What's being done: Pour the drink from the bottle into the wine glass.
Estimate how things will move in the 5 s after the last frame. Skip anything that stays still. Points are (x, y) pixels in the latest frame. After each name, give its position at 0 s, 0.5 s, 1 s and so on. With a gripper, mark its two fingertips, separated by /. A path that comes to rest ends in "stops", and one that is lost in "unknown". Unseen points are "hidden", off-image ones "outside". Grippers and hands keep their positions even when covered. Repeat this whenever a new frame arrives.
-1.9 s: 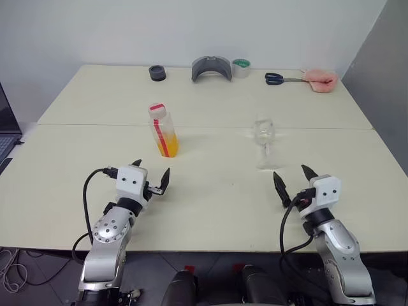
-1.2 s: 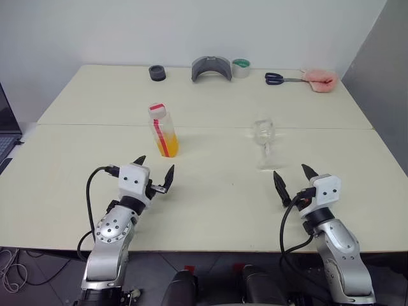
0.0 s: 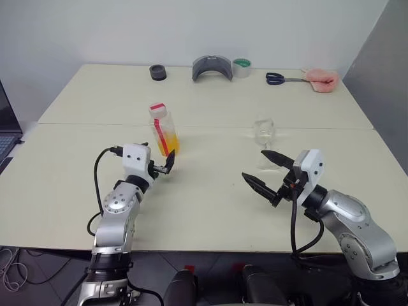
clear bottle of orange drink: (164, 133) (164, 133) (164, 133) (164, 133) (164, 132) (165, 134) (182, 139) (218, 151) (236, 159) stops
bottle cap with red stripe: (157, 110) (157, 110) (157, 110) (157, 110) (159, 110) (160, 112) (178, 117) (217, 128) (237, 136) (238, 138) (239, 139)
left gripper: (148, 143)/(175, 149) (150, 131)/(177, 136) (154, 119)/(180, 124) (155, 118)/(181, 122) (155, 116)/(176, 119) (156, 116)/(175, 118) (175, 120)/(193, 125) (220, 132)/(231, 144) (244, 140)/(250, 157) (245, 143)/(251, 158) (245, 143)/(251, 160)
right gripper: (242, 173)/(261, 151) (237, 176)/(252, 149) (237, 171)/(252, 146) (235, 165)/(251, 140) (236, 162)/(252, 137) (236, 161)/(252, 137) (238, 157)/(256, 133) (234, 149)/(256, 125) (225, 141)/(248, 119) (222, 138)/(239, 123) (227, 140)/(238, 125)

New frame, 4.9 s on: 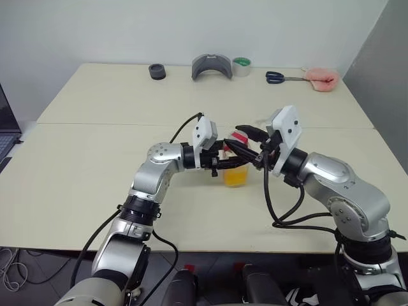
bottle cap with red stripe: (238, 138) (241, 141) (244, 142) (247, 141) (247, 140) (246, 140) (245, 138) (246, 137) (246, 136) (247, 136) (242, 135)
left gripper: (245, 143)/(251, 159) (248, 144)/(254, 161) (251, 144)/(257, 161) (254, 143)/(260, 159) (253, 143)/(260, 160) (252, 143)/(258, 161) (251, 142)/(257, 159) (251, 141)/(257, 158) (251, 141)/(257, 157) (251, 140)/(258, 157) (248, 139)/(254, 156)
right gripper: (224, 140)/(235, 127) (238, 141)/(251, 118) (239, 142)/(257, 118) (227, 141)/(253, 124) (229, 140)/(251, 127) (230, 145)/(241, 129) (232, 145)/(237, 128) (231, 141)/(243, 124) (229, 136)/(250, 120) (231, 132)/(249, 122) (226, 136)/(238, 122)

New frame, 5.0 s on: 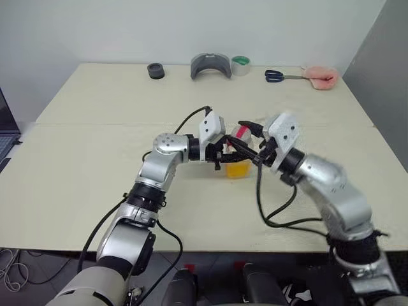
right gripper: (226, 136)/(238, 122) (231, 149)/(235, 129) (230, 146)/(241, 123) (229, 143)/(247, 117) (232, 142)/(253, 114) (234, 142)/(255, 115) (236, 142)/(257, 115) (238, 142)/(259, 116) (239, 143)/(260, 117) stops

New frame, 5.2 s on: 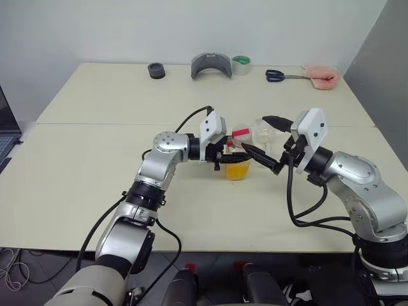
clear bottle of orange drink: (240, 156) (240, 156) (240, 157) (238, 157) (238, 158) (237, 157) (237, 156) (240, 159) (238, 161) (231, 155) (198, 131)
bottle cap with red stripe: (242, 135) (241, 135) (241, 135) (240, 136) (240, 137) (240, 137) (240, 136) (244, 135) (293, 123) (316, 177) (320, 187)
left gripper: (249, 139)/(254, 156) (249, 140)/(255, 156) (249, 140)/(255, 157) (247, 141)/(254, 158) (246, 142)/(252, 159) (245, 141)/(252, 159) (245, 141)/(251, 158) (249, 142)/(255, 159) (247, 145)/(252, 163) (239, 138)/(246, 155) (196, 117)/(212, 126)
right gripper: (241, 143)/(262, 118) (240, 144)/(260, 119) (238, 145)/(258, 119) (233, 147)/(249, 121) (230, 149)/(245, 123) (228, 142)/(238, 127) (228, 142)/(238, 127) (232, 140)/(242, 126) (280, 124)/(295, 117) (306, 175)/(320, 171) (293, 169)/(314, 155)

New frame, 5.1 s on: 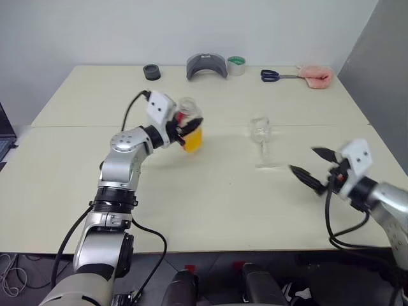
clear bottle of orange drink: (190, 126) (143, 118) (133, 124) (127, 125) (126, 125) (127, 125) (123, 126) (121, 127) (121, 127) (124, 126) (127, 126)
clear wine glass: (263, 140) (265, 140) (265, 140) (263, 140) (263, 140) (263, 140) (261, 140) (259, 140) (259, 140) (258, 141) (258, 148)
left gripper: (186, 112)/(203, 119) (135, 105)/(153, 106) (122, 109)/(140, 110) (116, 114)/(144, 117) (120, 132)/(149, 136) (130, 157)/(157, 166) (204, 160)/(214, 189) (208, 175)/(215, 206) (209, 179)/(215, 210) (212, 179)/(219, 210) (217, 180)/(225, 211)
right gripper: (289, 165)/(312, 149) (199, 149)/(215, 123) (174, 156)/(189, 129) (171, 156)/(187, 129) (177, 161)/(192, 135) (214, 155)/(231, 134) (270, 136)/(274, 134) (256, 141)/(260, 138) (253, 146)/(257, 142) (257, 151)/(261, 148) (267, 160)/(270, 156)

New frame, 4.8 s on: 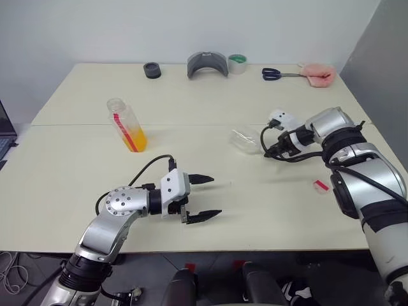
clear wine glass: (255, 144) (261, 155) (252, 133) (238, 108) (264, 128) (256, 135) (206, 139) (187, 143) (186, 143) (186, 143) (190, 143)
left gripper: (214, 180)/(222, 210) (222, 180)/(228, 212) (220, 180)/(227, 212) (217, 176)/(226, 207) (217, 178)/(223, 209) (206, 168)/(215, 196) (162, 151)/(182, 171) (151, 141)/(174, 159) (153, 136)/(177, 154) (154, 138)/(178, 154) (133, 153)/(159, 163)
right gripper: (264, 156)/(267, 152) (271, 166)/(274, 163) (256, 147)/(259, 143) (237, 128)/(239, 124) (251, 145)/(255, 143) (243, 150)/(247, 148) (198, 155)/(202, 152) (183, 158)/(194, 151) (184, 163)/(200, 150) (199, 171)/(215, 155) (214, 186)/(227, 163)

